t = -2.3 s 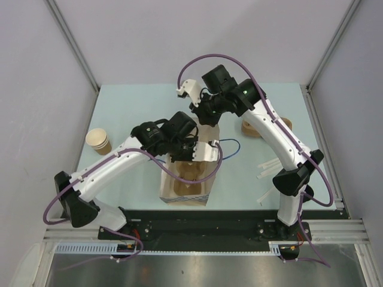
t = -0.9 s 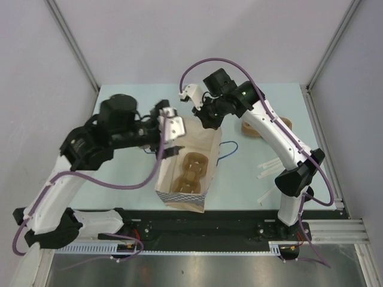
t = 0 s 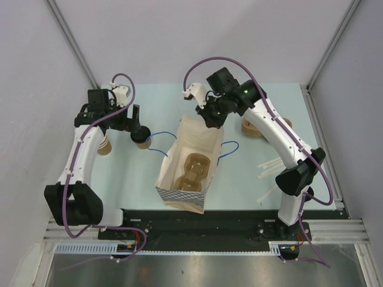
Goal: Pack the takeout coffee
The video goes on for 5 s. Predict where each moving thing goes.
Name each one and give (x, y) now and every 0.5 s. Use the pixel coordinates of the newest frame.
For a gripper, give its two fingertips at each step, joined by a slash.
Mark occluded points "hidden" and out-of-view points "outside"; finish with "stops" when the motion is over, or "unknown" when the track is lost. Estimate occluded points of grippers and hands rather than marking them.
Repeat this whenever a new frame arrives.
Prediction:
robot's left gripper: (120, 122)/(140, 126) (128, 127)/(145, 129) (130, 129)/(147, 131) (131, 132)/(148, 134) (134, 133)/(149, 134) (131, 135)/(148, 134) (129, 136)/(146, 134) (129, 136)/(146, 134) (131, 136)/(146, 134) (129, 131)/(144, 132) (130, 134)/(145, 137)

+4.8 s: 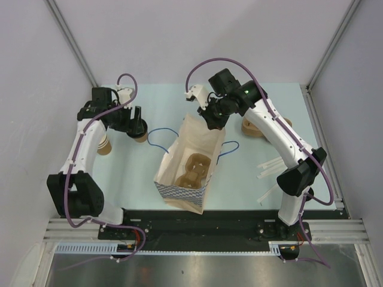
coffee cup with black lid: (138, 130) (142, 141) (142, 145) (142, 144) (142, 144) (142, 143) (139, 128) (144, 114) (168, 127) (182, 151) (187, 155)
robot's left gripper: (128, 127)/(143, 130) (132, 139)/(147, 141) (133, 141)/(147, 144) (133, 141)/(147, 143) (133, 140)/(148, 143) (133, 140)/(148, 143) (130, 135)/(145, 138) (124, 94)/(141, 107) (158, 119)/(168, 139) (174, 135)/(179, 158) (181, 148)/(187, 166)
robot's right gripper: (210, 128)/(210, 128) (210, 128)/(210, 128) (209, 129)/(209, 129) (209, 129)/(209, 129) (209, 129)/(209, 129) (209, 129)/(209, 129) (210, 129)/(210, 129) (211, 129)/(211, 129) (216, 129)/(216, 129) (216, 128)/(216, 128) (224, 133)/(224, 133)

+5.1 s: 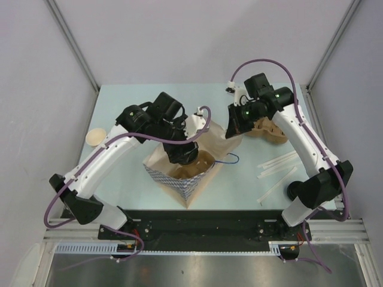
checkered paper bag with blue handles: (190, 164) (187, 165) (184, 168) (184, 168) (183, 166) (179, 154) (176, 164) (179, 172) (181, 172) (179, 174) (177, 177)
brown pulp cup carrier: (192, 169) hidden (183, 178) (183, 178) (183, 175) (183, 156) (181, 170) (181, 165) (184, 161) (185, 160) (185, 164)
coffee cup with black lid: (187, 154) (183, 148) (180, 153) (175, 157) (173, 162) (174, 168) (171, 174) (171, 177) (173, 176) (175, 175) (176, 174)
robot's left gripper: (181, 142)/(187, 160) (176, 134)/(182, 151) (175, 140)/(179, 159) (169, 146)/(173, 165) (167, 151)/(171, 170) (169, 158)/(173, 178) (165, 163)/(169, 183) (169, 165)/(172, 184) (169, 165)/(173, 184) (174, 160)/(178, 179) (176, 162)/(180, 181)
robot's right gripper: (226, 137)/(226, 137) (221, 152)/(228, 152) (218, 123)/(229, 119) (196, 136)/(201, 124) (192, 143)/(192, 142) (194, 132)/(194, 132) (189, 144)/(189, 144) (188, 138)/(188, 138) (186, 144)/(186, 144) (187, 148)/(187, 148) (188, 147)/(188, 147)

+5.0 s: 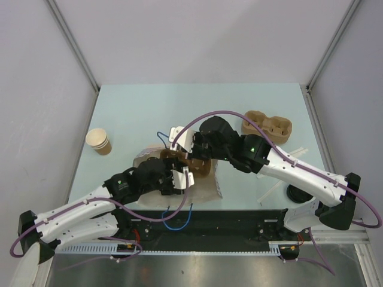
checkered paper bag with blue handles: (177, 176) (177, 181) (177, 182) (176, 181) (176, 181) (179, 176) (181, 165) (180, 159) (180, 157) stops
coffee cup with black lid: (175, 175) (185, 172) (193, 173) (195, 174) (196, 174) (198, 173) (199, 169) (199, 166) (198, 164) stops
robot's left gripper: (175, 163)/(179, 182) (185, 160)/(188, 179) (188, 165)/(190, 184) (191, 165)/(193, 184) (193, 166)/(194, 185) (196, 164)/(198, 183) (200, 160)/(202, 178) (199, 158)/(200, 176) (197, 156)/(198, 174) (193, 156)/(196, 174) (192, 152)/(195, 172)
robot's right gripper: (188, 147)/(188, 147) (186, 148)/(186, 148) (186, 149)/(186, 149) (187, 151)/(187, 151) (187, 151)/(187, 151) (191, 147)/(191, 147) (194, 141)/(194, 141) (194, 135)/(194, 135) (194, 133)/(194, 133) stops

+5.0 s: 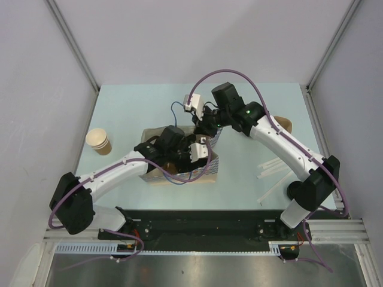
white wrapped straw: (277, 185) (277, 185) (277, 185) (277, 185) (277, 185) (277, 185) (277, 185) (277, 185) (277, 185) (276, 176) (258, 141)
robot's left gripper: (192, 152)/(195, 172) (191, 147)/(196, 168) (185, 140)/(192, 161) (176, 118)/(186, 140) (163, 97)/(179, 117) (147, 84)/(166, 97) (149, 87)/(167, 98) (148, 96)/(165, 106) (148, 97)/(166, 107) (150, 98)/(167, 107) (147, 88)/(164, 96)
robot's right gripper: (195, 132)/(195, 132) (195, 130)/(195, 130) (198, 128)/(198, 128) (196, 127)/(197, 126) (194, 115)/(202, 99) (244, 123)/(256, 105) (275, 173)/(276, 163) (271, 194)/(269, 185) (268, 194)/(266, 190) (273, 184)/(273, 184) (278, 117)/(278, 117)

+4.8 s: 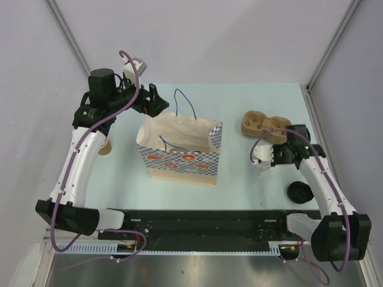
white wrapped straw: (276, 162) (226, 105) (183, 102) (177, 134) (179, 148) hidden hidden hidden hidden hidden hidden
robot's left gripper: (151, 94)/(168, 103) (137, 81)/(155, 88) (132, 85)/(151, 91) (127, 96)/(145, 101) (127, 99)/(146, 104) (126, 103)/(145, 108) (125, 103)/(144, 108) (124, 103)/(143, 108) (124, 102)/(143, 107) (122, 88)/(141, 94) (123, 81)/(141, 84)
robot's right gripper: (279, 154)/(279, 154) (242, 67)/(242, 67) (172, 94)/(172, 94) (173, 133)/(173, 133) (173, 142)/(173, 142) (172, 145)/(172, 145) (170, 152)/(170, 152) (171, 156)/(172, 153) (166, 150)/(169, 137) (174, 107)/(185, 87) (236, 88)/(255, 78)

